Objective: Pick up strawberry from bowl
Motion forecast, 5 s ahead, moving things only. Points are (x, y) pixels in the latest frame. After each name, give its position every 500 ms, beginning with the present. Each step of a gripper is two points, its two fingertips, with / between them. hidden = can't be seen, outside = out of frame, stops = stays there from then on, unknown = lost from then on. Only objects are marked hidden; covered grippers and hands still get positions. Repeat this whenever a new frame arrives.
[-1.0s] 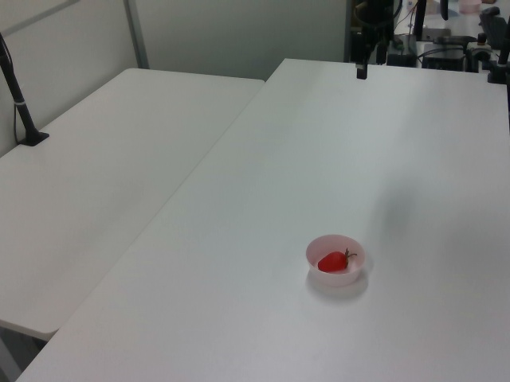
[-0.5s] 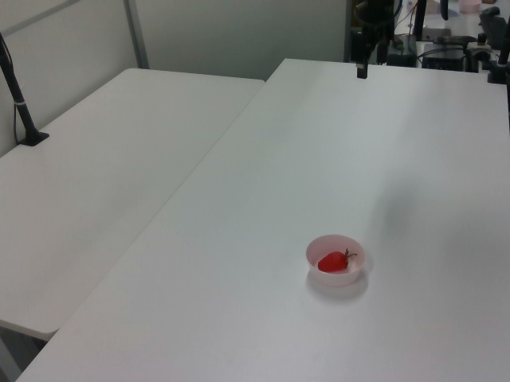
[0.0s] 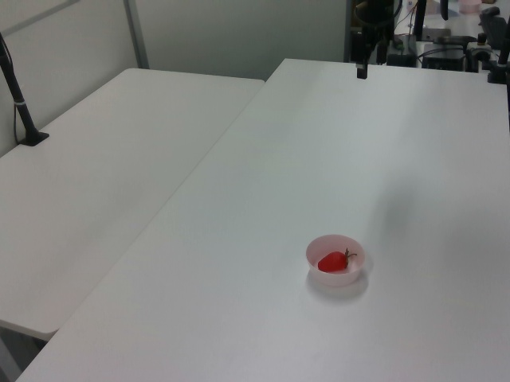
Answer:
red strawberry: (335, 262) (335, 262) (335, 262) (335, 262) (335, 262) (335, 262) (335, 262) (334, 262) (330, 252) (330, 218) (328, 183)
gripper: (380, 64)/(362, 78) (373, 77)/(358, 93) (353, 132)/(346, 153) (335, 200)/(334, 226) (334, 229)/(337, 254) (335, 240)/(342, 265) (337, 245)/(344, 266) (339, 252)/(345, 271) (336, 251)/(341, 266) (337, 217)/(341, 232) (339, 174)/(338, 186)

